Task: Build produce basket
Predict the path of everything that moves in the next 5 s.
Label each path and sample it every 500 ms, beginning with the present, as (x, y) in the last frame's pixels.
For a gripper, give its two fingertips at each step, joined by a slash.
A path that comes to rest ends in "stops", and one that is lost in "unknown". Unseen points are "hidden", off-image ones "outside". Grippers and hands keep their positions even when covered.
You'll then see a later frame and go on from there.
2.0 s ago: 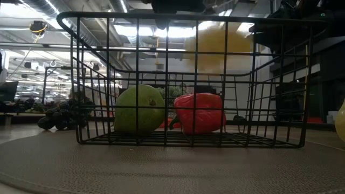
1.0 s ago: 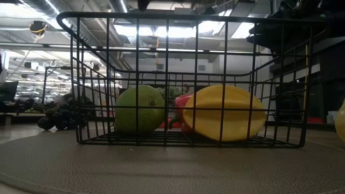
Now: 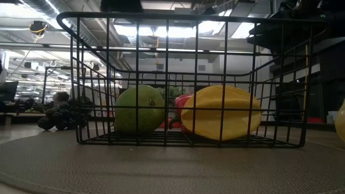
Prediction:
robot's left gripper: (143, 20)/(146, 17) (138, 48)/(142, 46) (138, 82)/(140, 79) (140, 102)/(141, 101) (153, 103)/(152, 105) (153, 110)/(150, 114) (154, 112)/(150, 117) (150, 119)/(146, 123) (146, 121)/(144, 123) (144, 121)/(144, 121) (139, 93)/(139, 93)

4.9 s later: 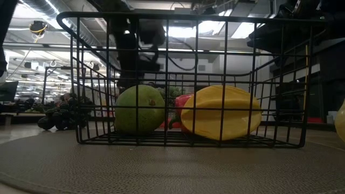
dark green cucumber: hidden (139, 73) (147, 51) (153, 35) (153, 20) (167, 11) (189, 8) (185, 27) (181, 47) (175, 62) (166, 61)
robot's left gripper: (139, 99)/(139, 100) (142, 67)/(142, 68) (152, 52)/(152, 52) (161, 28)/(161, 28) (161, 19)/(160, 18) (166, 4)/(165, 3) outside (233, 1)/outside (203, 58)/(203, 58) (177, 56)/(177, 55) (172, 60)/(172, 60)

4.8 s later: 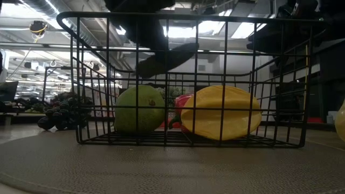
dark green cucumber: (167, 61) (165, 61) (165, 61) (162, 111) (163, 123) stops
robot's left gripper: (173, 59)/(173, 59) (172, 60)/(172, 60) (172, 60)/(172, 60) (170, 63)/(171, 61) (180, 43)/(180, 40) (180, 34)/(181, 30) (181, 34)/(181, 30) (181, 35)/(181, 33) (180, 39)/(181, 38) (179, 37)/(179, 36) (177, 38)/(178, 37)
robot's right gripper: (246, 39)/(246, 45) (246, 40)/(246, 46) (246, 40)/(246, 46) (246, 40)/(246, 46) (246, 37)/(245, 42) (254, 3)/(250, 10) outside outside outside outside outside

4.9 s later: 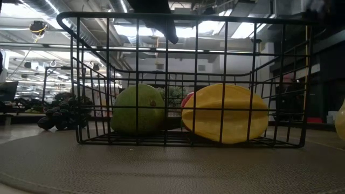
yellow pear: (343, 120) (344, 120) (344, 120) (344, 120) (343, 119) (342, 116) (338, 113) (332, 82) (297, 28) hidden hidden
robot's left gripper: (177, 38)/(178, 37) (178, 38)/(178, 37) (178, 38)/(178, 37) (178, 38)/(178, 37) (178, 38)/(178, 37) (178, 38)/(178, 37) (178, 38)/(178, 37) (178, 36)/(178, 36) (164, 2)/(165, 3) outside (104, 22)/(105, 21)
robot's right gripper: outside outside outside outside outside outside (344, 67)/(343, 67) (337, 57)/(337, 57) outside outside outside

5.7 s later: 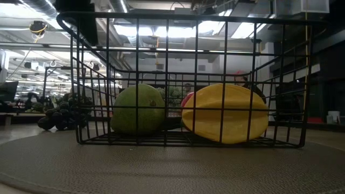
yellow pear: hidden hidden hidden hidden hidden (205, 12) (202, 10) (197, 7) (192, 4) (204, 5) (219, 9)
robot's left gripper: (98, 44)/(100, 43) (99, 49)/(100, 46) (129, 17)/(128, 10) (134, 2)/outside stops

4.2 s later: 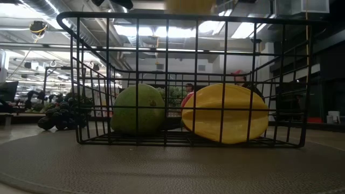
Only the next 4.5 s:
yellow pear: (190, 3) (213, 7) (211, 11) (179, 21) (166, 52) (172, 95) stops
robot's right gripper: outside outside outside outside outside/(163, 3) outside outside outside outside outside

